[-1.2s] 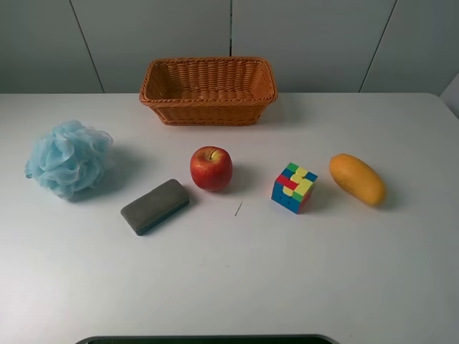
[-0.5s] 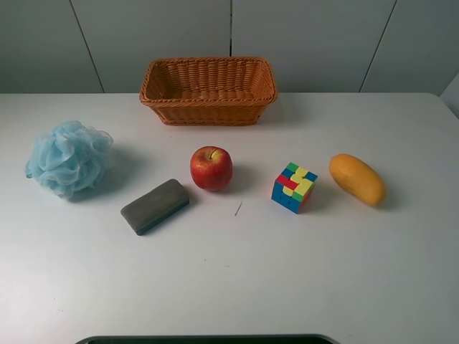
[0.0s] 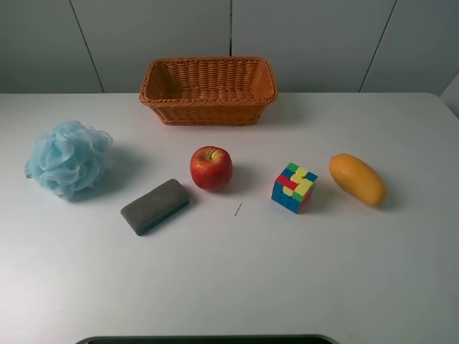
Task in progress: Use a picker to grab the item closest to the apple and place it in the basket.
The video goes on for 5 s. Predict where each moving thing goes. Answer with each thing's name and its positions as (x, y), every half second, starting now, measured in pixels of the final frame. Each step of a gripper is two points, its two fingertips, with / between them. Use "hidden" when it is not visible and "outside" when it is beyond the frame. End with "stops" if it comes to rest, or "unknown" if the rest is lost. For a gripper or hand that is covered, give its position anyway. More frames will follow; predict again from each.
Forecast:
grey and blue board eraser: (155, 207) (155, 207) (155, 207) (155, 207) (155, 207) (153, 205) (150, 203) (132, 191) (127, 142) (170, 78) (197, 66)
black robot gripper: outside outside (138, 194)/(112, 176) (158, 220)/(136, 197) (163, 223)/(144, 200) (161, 220)/(145, 199) (157, 216)/(143, 198) (141, 207)/(125, 187) (140, 156)/(121, 137) (184, 87)/(165, 72) (207, 73)/(190, 61)

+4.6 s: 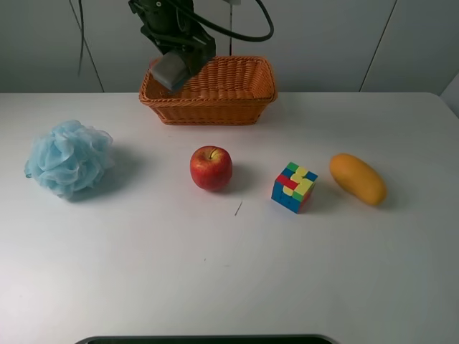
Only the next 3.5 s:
grey and blue board eraser: (179, 67) (201, 66) (214, 82) (217, 94) stops
black robot gripper: (193, 75)/(174, 61) (211, 73)/(194, 61) (223, 74)/(198, 60) (221, 67)/(188, 53) outside outside outside outside

